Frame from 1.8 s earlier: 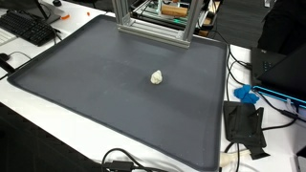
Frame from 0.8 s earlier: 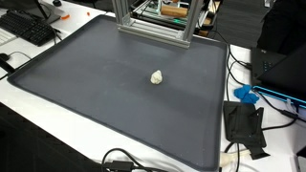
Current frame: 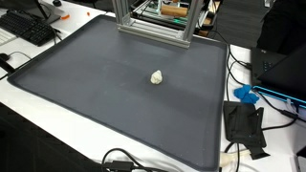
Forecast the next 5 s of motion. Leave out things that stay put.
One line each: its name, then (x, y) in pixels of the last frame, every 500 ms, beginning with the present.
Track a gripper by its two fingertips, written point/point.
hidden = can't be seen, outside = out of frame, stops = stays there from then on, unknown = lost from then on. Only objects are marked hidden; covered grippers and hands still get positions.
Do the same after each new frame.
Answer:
wooden roller: (174, 6) (175, 5) (176, 7) (177, 9) (177, 13) (171, 36) (159, 57) (152, 66) (152, 68) (156, 66) (158, 64)
black robot gripper: outside outside outside outside outside (163, 6)/(186, 9) (152, 31)/(175, 36) (148, 41)/(168, 48) (147, 43)/(168, 51) (150, 42)/(171, 50) (151, 42)/(173, 48)

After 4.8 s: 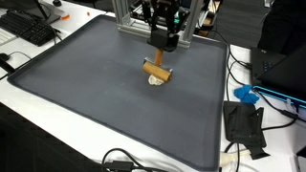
wooden roller: (158, 65) (160, 64) (161, 64) (161, 67) (161, 72) (161, 76) (162, 75) (163, 72) (164, 68) (163, 67) (162, 69)
black robot gripper: (151, 42)/(172, 49) (152, 42)/(173, 48) (152, 43)/(175, 48) (153, 45)/(176, 50) (154, 48)/(177, 53) (155, 51)/(178, 56) (156, 50)/(179, 56) (157, 48)/(180, 53) (158, 45)/(180, 50) stops

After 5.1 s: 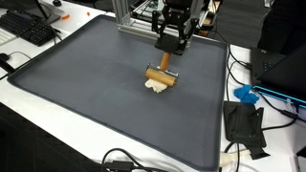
wooden roller: (162, 70) (160, 75) (159, 77) (159, 77) (160, 74) (163, 69) (165, 66) stops
black robot gripper: (158, 45)/(180, 52) (157, 48)/(179, 57) (156, 51)/(177, 59) (156, 50)/(177, 59) (157, 49)/(178, 57) (159, 46)/(180, 53) stops

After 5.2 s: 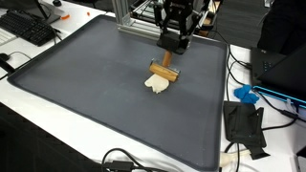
wooden roller: (165, 66) (166, 66) (165, 58) (169, 35) (175, 14) (175, 5) (173, 3) (174, 3) (175, 3) stops
black robot gripper: (161, 43)/(181, 52) (160, 42)/(181, 50) (159, 32)/(181, 40) outside outside outside outside outside outside outside outside

